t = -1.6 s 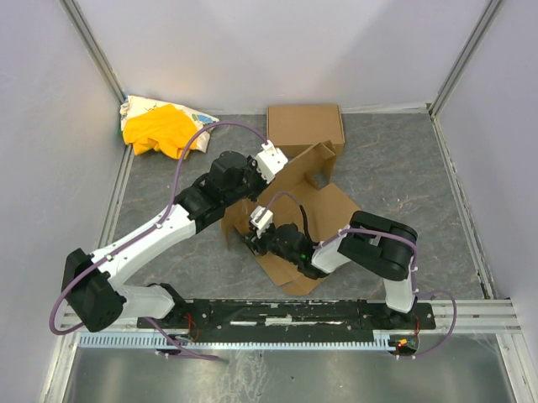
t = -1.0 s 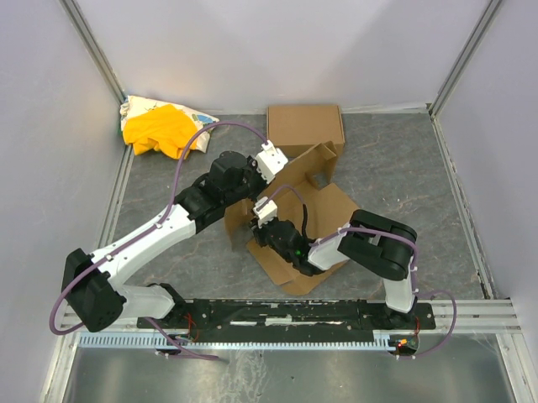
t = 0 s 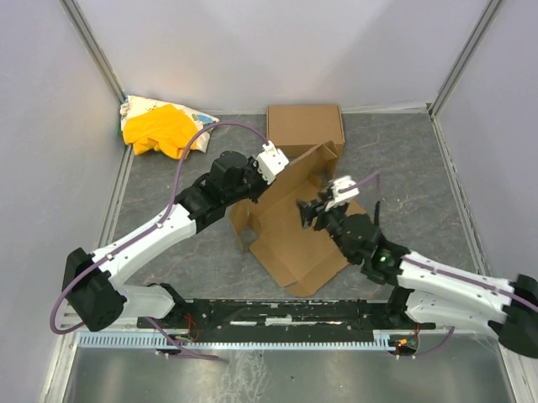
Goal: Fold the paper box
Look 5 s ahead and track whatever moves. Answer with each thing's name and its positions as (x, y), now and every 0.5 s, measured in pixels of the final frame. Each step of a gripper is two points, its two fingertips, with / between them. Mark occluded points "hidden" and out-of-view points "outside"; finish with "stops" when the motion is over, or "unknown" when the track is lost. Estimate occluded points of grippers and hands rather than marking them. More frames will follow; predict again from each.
robot's right gripper: (297, 199)/(318, 192) (332, 178)/(356, 174) (343, 176)/(365, 174) (334, 171)/(352, 171) (340, 168)/(345, 168) (334, 165)/(344, 165) (338, 164)/(340, 164) (333, 165)/(345, 165) (330, 165)/(338, 165) (338, 164)/(339, 164) (340, 172)/(340, 172)

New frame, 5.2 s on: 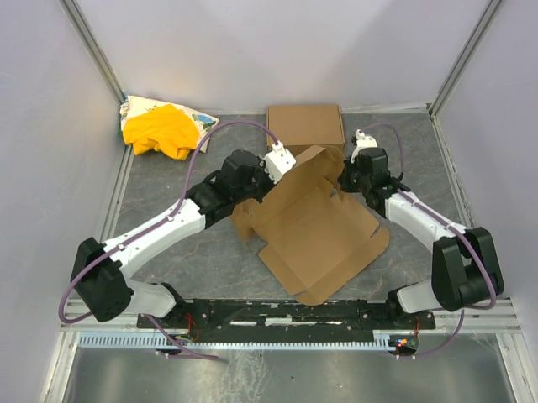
unfolded brown cardboard box: (310, 225) (317, 228) (314, 230) (304, 237) (285, 250) stops
robot's left gripper: (273, 179)/(273, 180) (283, 188)/(286, 193) (279, 174)/(289, 185) (265, 163)/(284, 177) (257, 174)/(272, 185) (239, 171)/(257, 179) (238, 170)/(255, 177) (242, 171)/(258, 179) (244, 172)/(260, 179) stops
robot's right gripper: (340, 178)/(340, 178) (337, 187)/(337, 187) (335, 190)/(335, 190) (329, 197)/(329, 197) (323, 208)/(323, 208) (322, 210)/(322, 210) (319, 212)/(319, 212) (307, 221)/(318, 216) (323, 203)/(339, 197) (337, 191)/(353, 189) (317, 203)/(328, 197)

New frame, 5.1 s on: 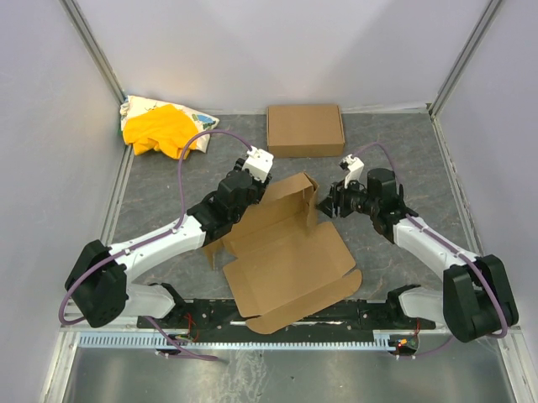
robot's left gripper: (247, 172)/(263, 180) (250, 173)/(264, 181) (252, 174)/(266, 181) (256, 176)/(269, 183) (258, 176)/(270, 184) (259, 176)/(272, 184) (261, 178)/(273, 185) (261, 177)/(274, 186) (228, 162)/(250, 169) (186, 181)/(207, 177) (184, 197)/(204, 191)
robot's right gripper: (316, 206)/(326, 200) (306, 207)/(316, 200) (305, 203)/(311, 200) (304, 197)/(306, 196) (310, 199)/(312, 199) (316, 200)/(317, 200) (312, 208)/(321, 206) (310, 209)/(322, 207) (322, 207)/(338, 204) (320, 206)/(338, 201) (315, 215)/(332, 210)

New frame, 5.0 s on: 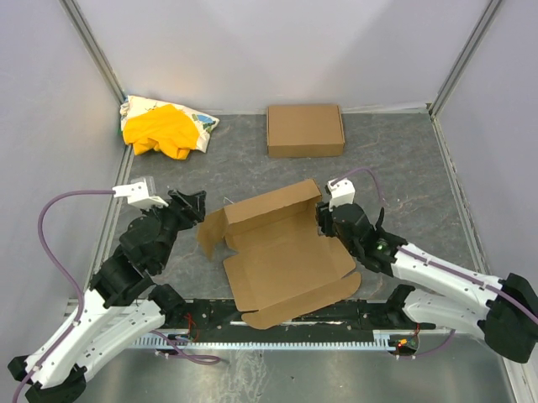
unfolded brown cardboard box: (282, 254) (286, 252) (290, 229) (302, 231) (307, 235) (304, 231) (302, 231) (298, 231) stops
robot's left gripper: (183, 197)/(204, 191) (185, 199)/(205, 193) (195, 199)/(216, 194) (203, 194)/(223, 189) (206, 184)/(230, 188) (225, 189)/(247, 196) (230, 191)/(238, 193) (228, 196)/(247, 198) (219, 195)/(233, 195) (232, 201)/(232, 201) (237, 210)/(237, 210)
robot's right gripper: (316, 214)/(333, 210) (316, 206)/(324, 205) (342, 195)/(342, 195) (359, 203)/(359, 203) (367, 198)/(367, 198) (360, 195)/(360, 195) (356, 196)/(356, 196) (350, 198)/(350, 198) (351, 196)/(351, 196) (348, 197)/(348, 197) (343, 201)/(344, 201)

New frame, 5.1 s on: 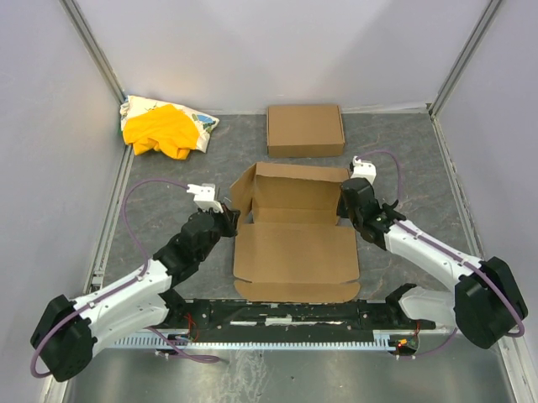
unfolded brown cardboard box: (296, 233) (293, 227) (293, 228) (294, 232) (292, 237) (288, 242) (284, 247) stops
robot's left gripper: (238, 211)/(238, 211) (238, 218)/(252, 219) (211, 209)/(225, 209) (220, 203)/(239, 209) (225, 204)/(243, 211) (234, 205)/(249, 211) (232, 204)/(245, 205) (235, 209)/(243, 209) (232, 208)/(239, 208) (230, 214)/(239, 214) (233, 216)/(244, 216)
robot's right gripper: (343, 201)/(343, 201) (339, 198)/(340, 198) (338, 198)/(338, 198) (337, 200)/(337, 200) (334, 201)/(334, 201) (331, 204)/(331, 204) (324, 211)/(324, 211) (328, 215)/(328, 215) stops

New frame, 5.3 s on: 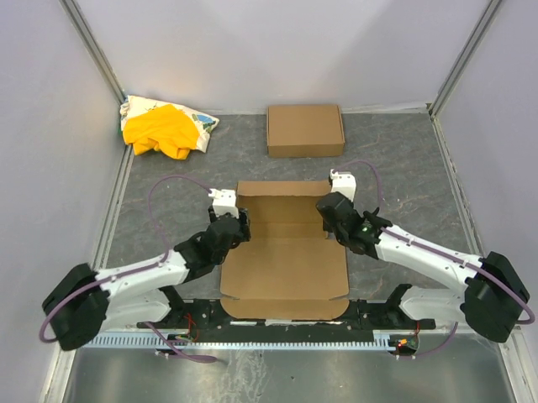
unfolded brown cardboard box: (284, 250) (288, 256) (292, 261) (292, 263) (290, 261) (290, 260) (290, 260) (290, 255) (302, 237) (315, 220) (315, 220)
robot's left gripper: (230, 218)/(248, 219) (201, 201)/(211, 201) (189, 212)/(202, 214) (174, 218)/(186, 219) (171, 220)/(183, 220) (168, 220)/(180, 220) stops
robot's right gripper: (331, 213)/(331, 213) (333, 181)/(334, 181) (298, 179)/(300, 177) (285, 188)/(310, 169) (224, 219)/(249, 207) (225, 248)/(236, 236) (215, 251)/(228, 236) (222, 249)/(224, 245) (249, 259)/(249, 259) (287, 274)/(289, 241) (240, 221)/(253, 214)

